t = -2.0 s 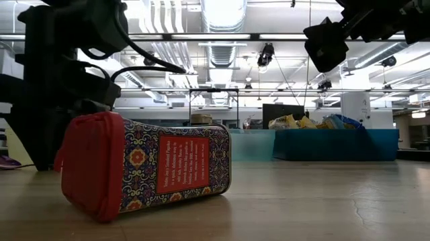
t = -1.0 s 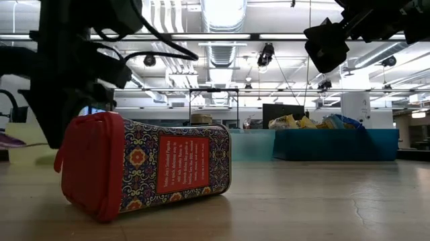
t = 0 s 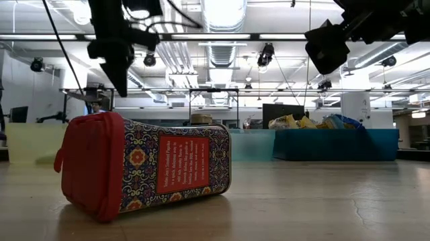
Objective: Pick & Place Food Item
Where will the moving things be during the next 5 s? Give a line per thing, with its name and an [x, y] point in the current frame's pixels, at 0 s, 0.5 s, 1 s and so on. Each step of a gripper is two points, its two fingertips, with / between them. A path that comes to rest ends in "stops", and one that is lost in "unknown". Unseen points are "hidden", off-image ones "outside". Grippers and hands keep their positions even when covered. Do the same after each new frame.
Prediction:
robot's left gripper: [125, 97]/[125, 97] [102, 128]/[102, 128] [114, 130]/[114, 130] [110, 141]/[110, 141] [110, 144]/[109, 144] [107, 144]/[108, 145] [92, 126]/[93, 129] [85, 112]/[85, 107] [4, 90]/outside outside outside
robot's right gripper: [338, 3]/[307, 36] [338, 6]/[307, 39] [338, 6]/[307, 39] [337, 5]/[307, 39] [337, 6]/[307, 39] [337, 6]/[307, 39] [338, 6]/[307, 39] [338, 5]/[308, 40] outside/[304, 32] outside/[297, 33] outside/[283, 38]

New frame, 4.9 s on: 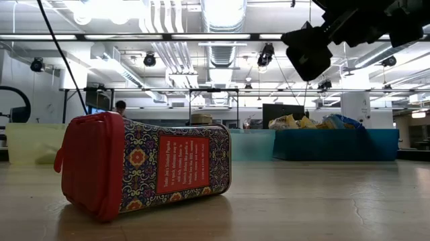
robot's left gripper: outside outside outside outside outside outside outside outside outside [10, 107]/outside [17, 140]/outside
robot's right gripper: [315, 1]/[285, 40] outside/[279, 10] outside/[281, 16] stops

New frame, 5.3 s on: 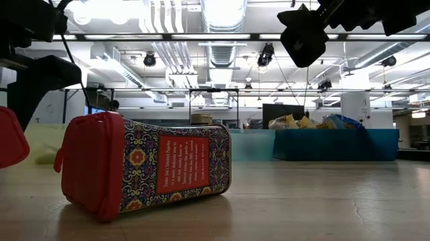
patterned paprika tin with red lid: [4, 139] [4, 146] [5, 154] [7, 155] [9, 155] [13, 155] [21, 152] [36, 142] [57, 126] [79, 110] [108, 75]
robot's left gripper: [11, 141]/outside [17, 120]/outside [15, 127]/outside [11, 136]/outside [17, 142]/outside [18, 158]/outside [14, 157]/outside [42, 149]/outside [46, 147]/outside [87, 128]/[37, 118] [120, 91]/[98, 57]

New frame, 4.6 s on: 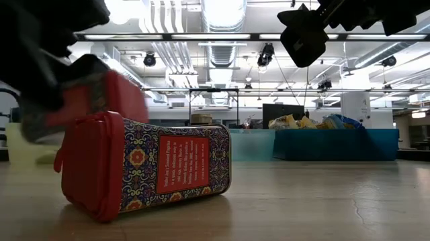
patterned paprika tin with red lid: [83, 107] [114, 67] [144, 27] [155, 7] [154, 1] [153, 0] [155, 0] hidden hidden hidden hidden
robot's left gripper: [100, 119]/[57, 107] [127, 82]/[108, 45] [142, 53]/outside [149, 5]/outside outside outside outside outside outside outside outside
robot's right gripper: outside/[280, 18] outside/[280, 18] outside/[280, 18] outside/[281, 19] outside/[278, 17] outside outside outside outside outside outside

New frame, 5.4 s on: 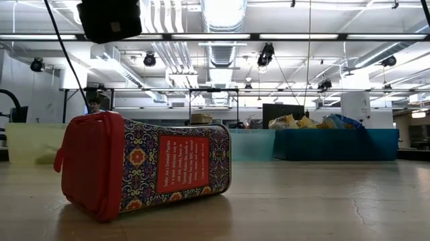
patterned paprika tin with red lid: hidden hidden hidden hidden [253, 67] [250, 88] [250, 114] [247, 127] [250, 134] [251, 139] [251, 141]
robot's left gripper: outside [164, 4]/outside [179, 18]/outside [173, 30]/outside [170, 36]/outside [166, 43]/outside stops
robot's right gripper: outside outside outside outside [255, 55]/[253, 59] [254, 98]/[251, 98] [254, 119]/[250, 118] [248, 125]/[245, 127] [253, 136]/[249, 138] [253, 141]/[249, 143] [254, 133]/[252, 132]

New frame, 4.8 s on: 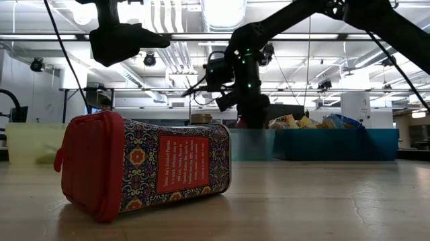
patterned paprika tin with red lid: [144, 165] [144, 165] [144, 165] [144, 165] [144, 165] [144, 165] [144, 165] [144, 165] [144, 165] [140, 155] [136, 145]
robot's left gripper: [166, 43]/outside [166, 43]/outside [166, 43]/outside [170, 39]/outside [165, 48]/outside [146, 72]/[170, 0] [131, 79]/[164, 7] [135, 98]/[178, 36] [129, 128]/[180, 78] [127, 158]/[178, 114] [124, 174]/[164, 141]
robot's right gripper: [255, 141]/[252, 140] [254, 116]/[252, 117] [258, 77]/[255, 81] [275, 66]/[275, 66] [241, 9]/[240, 9] [239, 11]/[238, 11] [238, 11]/[238, 11] [237, 10]/[237, 10] [234, 7]/[234, 8] [233, 6]/[232, 7] [229, 3]/[229, 4]

